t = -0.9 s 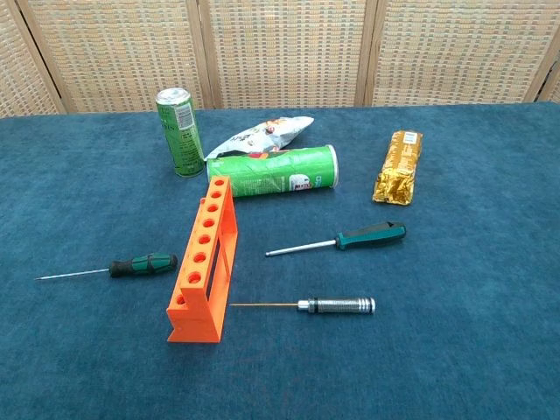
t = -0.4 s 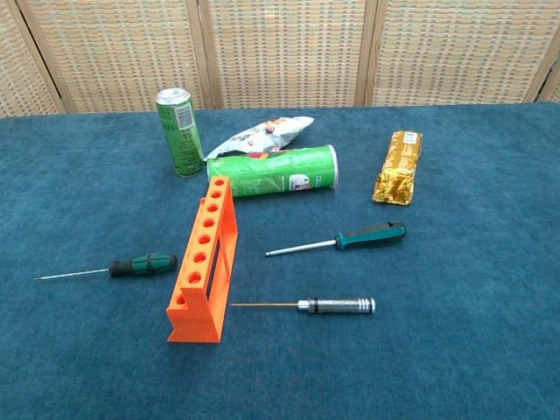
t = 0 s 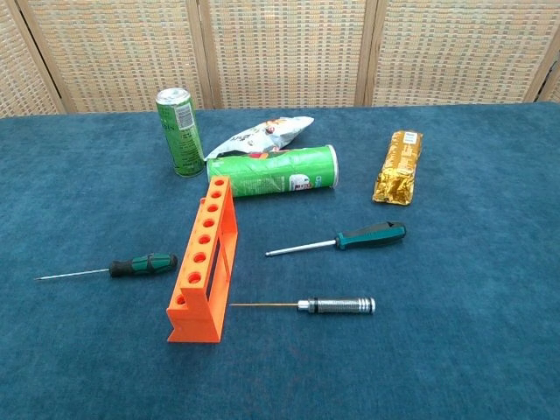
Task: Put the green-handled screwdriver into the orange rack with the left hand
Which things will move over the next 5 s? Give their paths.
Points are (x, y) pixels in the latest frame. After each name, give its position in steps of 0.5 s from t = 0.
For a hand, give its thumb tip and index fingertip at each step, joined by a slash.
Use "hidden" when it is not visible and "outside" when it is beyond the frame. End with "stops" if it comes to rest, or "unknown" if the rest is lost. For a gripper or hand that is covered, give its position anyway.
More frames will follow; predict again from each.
green and black screwdriver: (121, 268) (121, 268) (121, 268) (121, 268) (121, 268) (121, 268) (120, 270) (118, 266) (113, 214) (125, 131) (169, 113)
five-fingered robot hand: outside outside (0, 206)/(4, 156) (80, 250)/(96, 207) (108, 260)/(121, 222) (132, 272)/(142, 239) (148, 280)/(154, 251) (150, 274)/(151, 249) (130, 214)/(126, 187) (137, 116)/(121, 89) (182, 89)/(166, 65)

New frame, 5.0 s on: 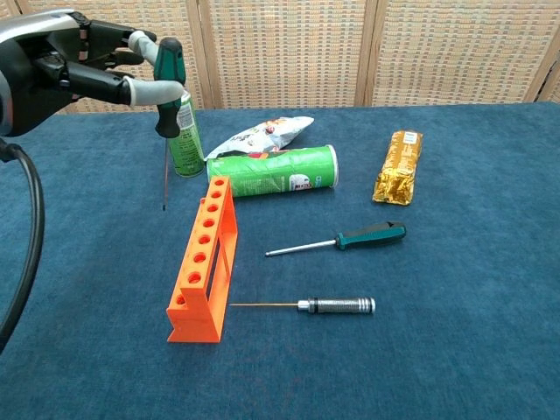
green and black screwdriver: (169, 113) (198, 96) (210, 92) (215, 91) (217, 109) (218, 139) (214, 167) (212, 184) (211, 184) (215, 185) (215, 187)
five-fingered robot hand: (182, 89)/(166, 65) (211, 72)/(193, 48) (222, 66)/(205, 45) (227, 65)/(209, 44) (229, 83)/(213, 63) (229, 116)/(213, 92) (219, 149)/(204, 124) (212, 170)/(198, 143) (210, 172)/(196, 145) (203, 156)/(202, 139) (200, 126)/(205, 111)

